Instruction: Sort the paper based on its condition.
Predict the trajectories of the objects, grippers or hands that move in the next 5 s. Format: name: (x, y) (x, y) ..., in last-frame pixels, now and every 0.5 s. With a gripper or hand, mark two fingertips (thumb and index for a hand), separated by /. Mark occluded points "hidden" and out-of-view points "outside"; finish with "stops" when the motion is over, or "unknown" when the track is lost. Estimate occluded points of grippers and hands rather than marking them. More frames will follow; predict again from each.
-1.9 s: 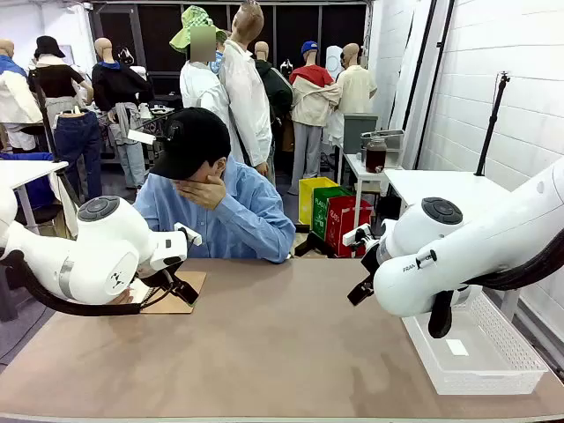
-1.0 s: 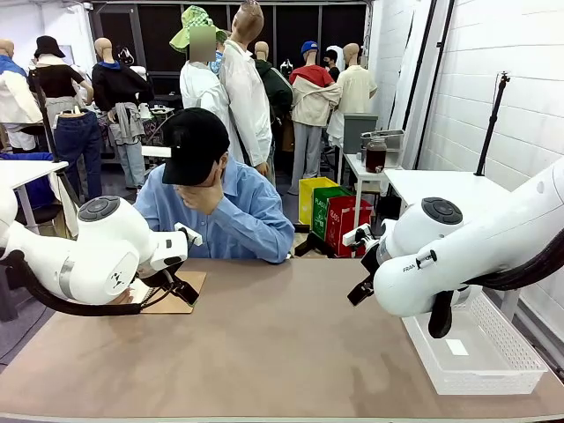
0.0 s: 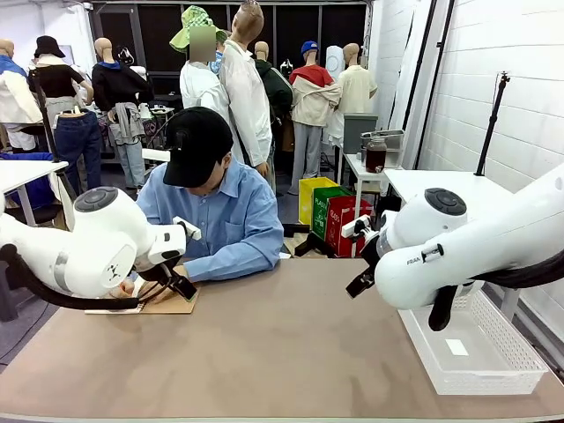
orange pencil: (121, 287) (120, 287) (119, 287) (118, 287) (115, 285) (115, 284) (115, 284) (110, 284) stops
hand on the left: (130, 290)/(128, 299) (129, 291)/(128, 300) (129, 293)/(128, 302) (128, 294)/(129, 303) (127, 293)/(128, 302) (126, 293)/(127, 302) (126, 293)/(127, 302) (121, 293)/(122, 302) stops
robot's left gripper: (193, 299)/(169, 283) (187, 278)/(162, 262) (183, 261)/(156, 245) (178, 254)/(151, 238) (176, 247)/(148, 230) stops
robot's right gripper: (375, 278)/(350, 294) (375, 257)/(352, 276) (382, 239)/(361, 260) (382, 224)/(360, 244) (380, 217)/(358, 237) stops

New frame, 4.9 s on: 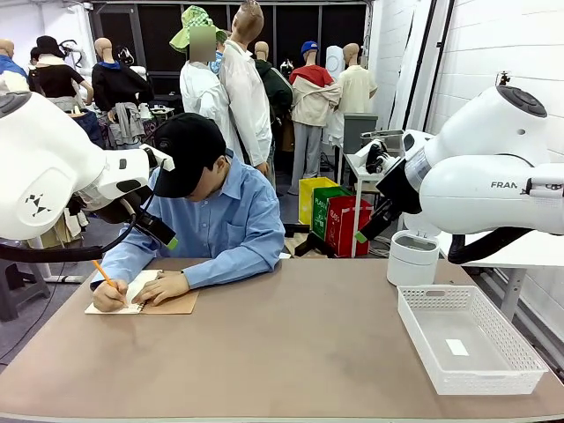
orange pencil: (110, 284) (110, 284) (109, 284) (108, 284) (107, 283) (105, 282) (100, 284) stops

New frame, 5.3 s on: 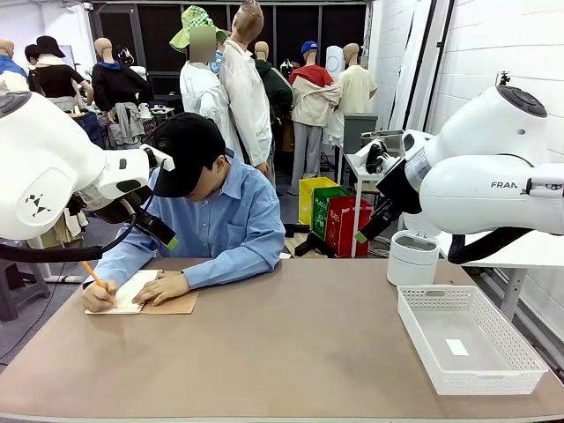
hand on the left: (110, 293)/(113, 302) (108, 293)/(110, 303) (108, 293)/(109, 303) (105, 293)/(105, 302) (103, 293)/(104, 301) (103, 293)/(104, 301) (102, 293)/(102, 302) stops

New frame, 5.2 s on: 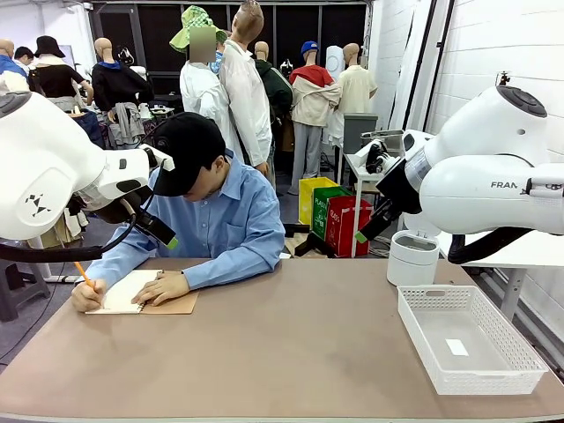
orange pencil: (88, 285) (89, 284) (89, 284) (85, 284) (85, 284) (84, 284) (83, 284) (82, 284) (83, 284) (84, 284) (133, 281)
hand on the left: (98, 293)/(98, 302) (97, 293)/(97, 303) (96, 293)/(96, 303) (94, 293)/(94, 303) (94, 293)/(94, 303) (93, 293)/(93, 302) (92, 293)/(91, 303) (90, 293)/(90, 303) (88, 295)/(85, 301) (86, 297)/(80, 298) (115, 288)/(102, 287)
hand on the right: (158, 275)/(132, 301) (158, 275)/(132, 301) (158, 275)/(132, 301) (158, 275)/(132, 301) (158, 275)/(132, 301) (158, 275)/(132, 301) (158, 275)/(132, 301) (158, 275)/(132, 301) (158, 275)/(132, 301) (158, 275)/(132, 301) (168, 274)/(157, 291)

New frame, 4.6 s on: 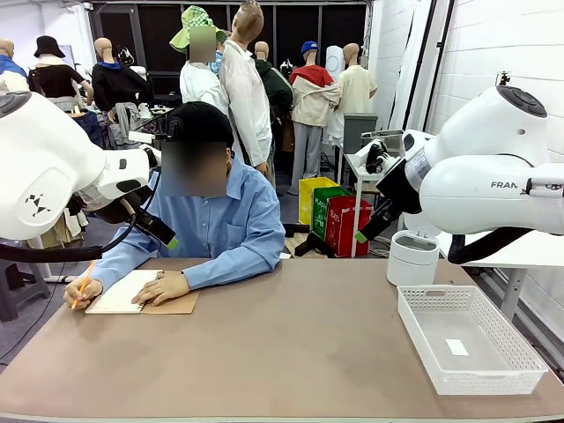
orange pencil: (84, 284) (145, 280) (187, 281) (201, 289) (209, 294) stops
white sheet of paper: (124, 292) (124, 292) (125, 291) (125, 290) (130, 287) (135, 281) (142, 275) (151, 263) (173, 246) (175, 238) (178, 238)
hand on the left: (86, 297)/(78, 298) (122, 285)/(108, 285) (143, 281)/(127, 282) (141, 287)/(130, 296) (148, 288)/(140, 300) (161, 281)/(148, 292) (161, 275)/(144, 289) (171, 262)/(164, 271) (193, 234)/(189, 243) (179, 226)/(174, 233) (180, 231)/(177, 239)
hand on the right: (158, 275)/(132, 301) (171, 274)/(163, 289) (178, 276)/(180, 286) (177, 282)/(176, 297) (170, 290)/(162, 306) (159, 296)/(144, 311) (159, 296)/(144, 311) (159, 296)/(144, 311) (159, 296)/(144, 311) (161, 286)/(149, 302) (180, 236)/(161, 259)

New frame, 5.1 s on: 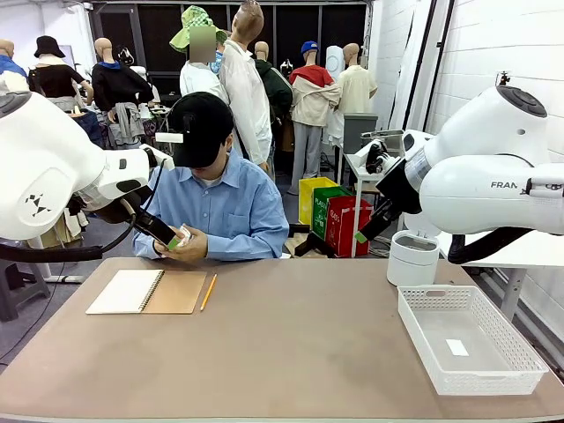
white sheet of paper: (179, 238) (180, 236) (186, 236) (186, 234) (186, 234) (185, 235) (185, 236) (184, 237) (183, 238) (208, 256) (250, 287)
hand on the left: (181, 233)/(177, 240) (179, 230)/(176, 240) (187, 224)/(186, 235) (184, 215)/(189, 230) (183, 219)/(188, 232) (181, 222)/(187, 233) (179, 224)/(185, 234) (177, 222)/(183, 234) (175, 219)/(181, 234) (175, 228)/(178, 242) (177, 245)/(176, 254)
hand on the right: (183, 226)/(164, 250) (199, 231)/(165, 251) (190, 223)/(175, 238) (186, 225)/(178, 233) (185, 224)/(176, 231) (183, 223)/(175, 229) (182, 224)/(174, 230) (182, 226)/(176, 235) (182, 229)/(177, 240) (190, 240)/(190, 250) (204, 256)/(210, 265)

